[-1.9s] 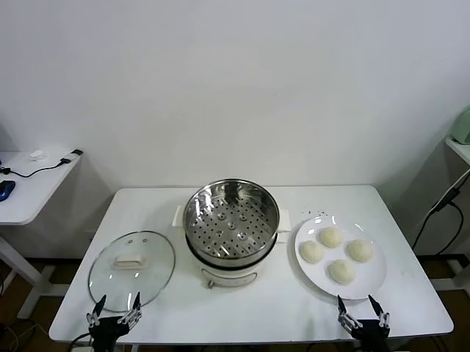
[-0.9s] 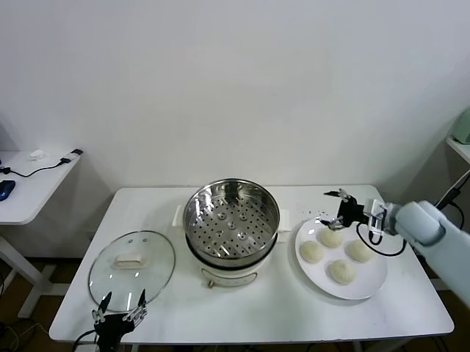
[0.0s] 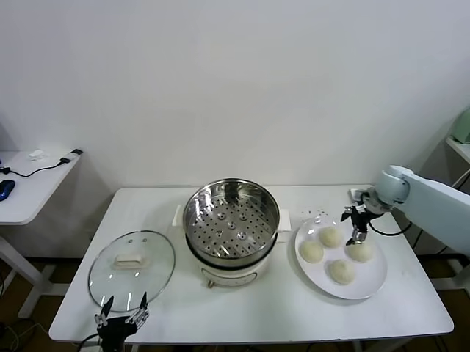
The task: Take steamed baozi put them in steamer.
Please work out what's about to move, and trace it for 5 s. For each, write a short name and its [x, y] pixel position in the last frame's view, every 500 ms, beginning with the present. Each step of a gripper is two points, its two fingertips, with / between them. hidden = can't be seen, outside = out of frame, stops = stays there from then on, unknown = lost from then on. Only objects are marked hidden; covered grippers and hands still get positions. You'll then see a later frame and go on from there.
white baozi: [331, 237] [331, 237] [331, 236] [314, 217] [271, 172] [242, 193] [235, 201] stops
robot's left gripper: [113, 297]/[146, 292] [117, 300]/[149, 295] [118, 301]/[150, 297] [121, 302]/[153, 298] [129, 301]/[160, 298] [130, 303]/[162, 300] [129, 302]/[161, 299] [129, 300]/[161, 297] [127, 298]/[159, 295] [123, 292]/[156, 289] [124, 295]/[156, 292]
robot's right gripper: [343, 224]/[347, 248] [333, 227]/[336, 250] [333, 231]/[335, 248] [331, 212]/[334, 229] [256, 171]/[270, 187] [228, 195]/[248, 200] [224, 201]/[243, 205] [219, 201]/[245, 206] [258, 171]/[283, 186] [320, 211]/[334, 237] [322, 237]/[328, 263]

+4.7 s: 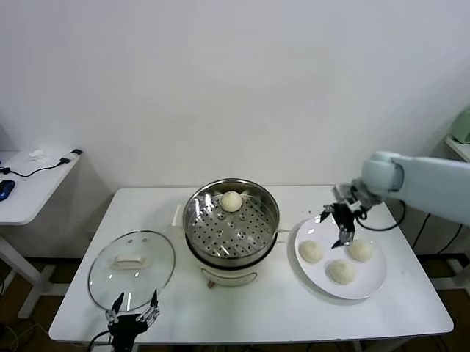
white baozi: [311, 252] [311, 252] [311, 252] [313, 248] [310, 219] [270, 185] [227, 199] [207, 220] stops
robot's left gripper: [123, 293]/[156, 289] [124, 296]/[156, 292] [124, 297]/[156, 294] [124, 299]/[156, 295] [127, 298]/[159, 295] [133, 297]/[165, 294] stops
robot's right gripper: [323, 228]/[333, 254] [319, 237]/[324, 263] [315, 239]/[317, 264] [315, 243]/[317, 262] [320, 212]/[323, 232] [263, 171]/[267, 193] [219, 199]/[223, 219] [208, 212]/[210, 232] [210, 203]/[215, 228] [296, 188]/[305, 214] [343, 238]/[352, 266]

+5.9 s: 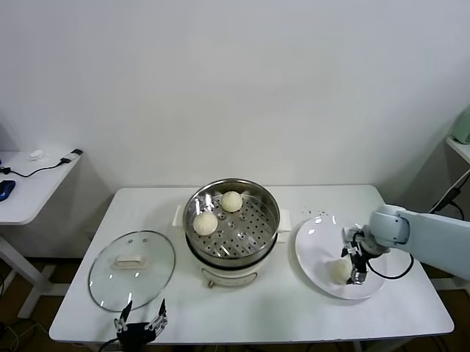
white baozi: [342, 271] [341, 254] [316, 229] [264, 230] [236, 241] [232, 248] stops
robot's left gripper: [132, 302]/[164, 299] [134, 301]/[166, 299] [137, 300]/[169, 298] [131, 300]/[164, 297] [128, 299]/[161, 296] [128, 298]/[161, 295] [131, 298]/[164, 295] [128, 293]/[161, 290] stops
robot's right gripper: [345, 260]/[349, 287] [344, 256]/[348, 275] [307, 190]/[318, 208] [240, 214]/[262, 223] [227, 244]/[249, 248] [217, 250]/[247, 254] [236, 206]/[265, 216] [324, 177]/[344, 200] [367, 221]/[377, 247] [368, 240]/[373, 265] [359, 242]/[363, 262]

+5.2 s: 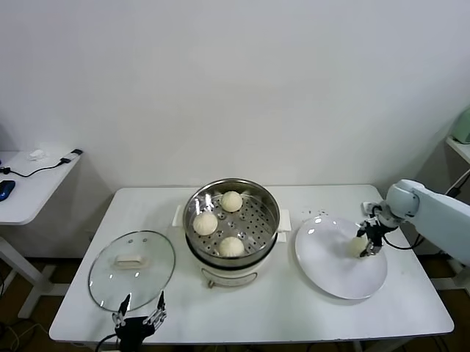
white baozi: [360, 246] [323, 207] [271, 194] [255, 214] [256, 224] stops
robot's left gripper: [131, 295]/[163, 292] [135, 292]/[167, 290] [134, 291]/[167, 289] [132, 290]/[164, 287] [131, 289]/[163, 286] [129, 288]/[162, 285] [117, 272]/[151, 270] [109, 257]/[144, 258] [86, 258]/[121, 263] [102, 262]/[118, 274] [116, 251]/[125, 265]
robot's right gripper: [360, 240]/[363, 259] [325, 193]/[329, 213] [264, 187]/[268, 208] [255, 210]/[259, 230] [254, 214]/[259, 238] [244, 194]/[249, 219] [280, 127]/[265, 150] [352, 142]/[327, 154] [371, 230]/[343, 233] [369, 261]/[340, 262] [369, 270]/[340, 270]

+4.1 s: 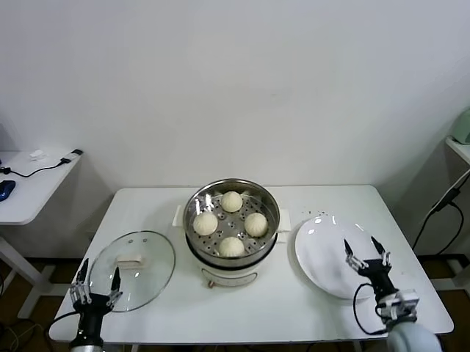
glass lid with white handle: [131, 271] [131, 271] [131, 271] [131, 271] [127, 270] [108, 252] [130, 231] [167, 214] [210, 214] [236, 214] [234, 216]
robot's left gripper: [86, 259]/[119, 266] [106, 261]/[120, 274] [117, 248]/[125, 262] [118, 247]/[124, 258] [118, 251]/[119, 253] [101, 236]/[102, 237] [90, 195]/[92, 197] [149, 191]/[151, 193] [205, 190]/[206, 192] [226, 191]/[226, 193] [222, 193]/[223, 195]
robot's right gripper: [370, 239]/[343, 242] [368, 264]/[339, 264] [370, 272]/[341, 271] [369, 276]/[340, 275] [367, 277]/[337, 276] [365, 278]/[336, 278] [364, 275]/[335, 275] [364, 272]/[334, 273] [366, 275]/[336, 276] [369, 276]/[338, 277] [371, 277]/[340, 277]

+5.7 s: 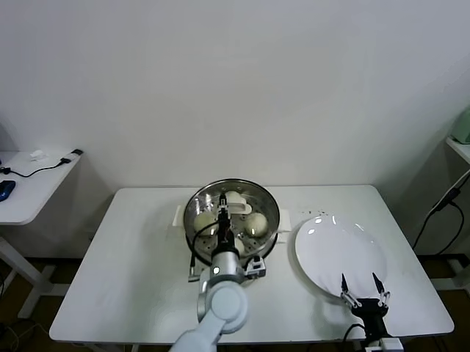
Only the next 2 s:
robot's left gripper: [223, 194]/[224, 199] [217, 190]/[223, 208] [183, 196]/[209, 213] [136, 213]/[169, 220] [118, 245]/[150, 247]
robot's right gripper: [371, 276]/[340, 277] [368, 275]/[338, 275] [366, 267]/[335, 268] [366, 265]/[335, 265] [362, 267]/[332, 266]

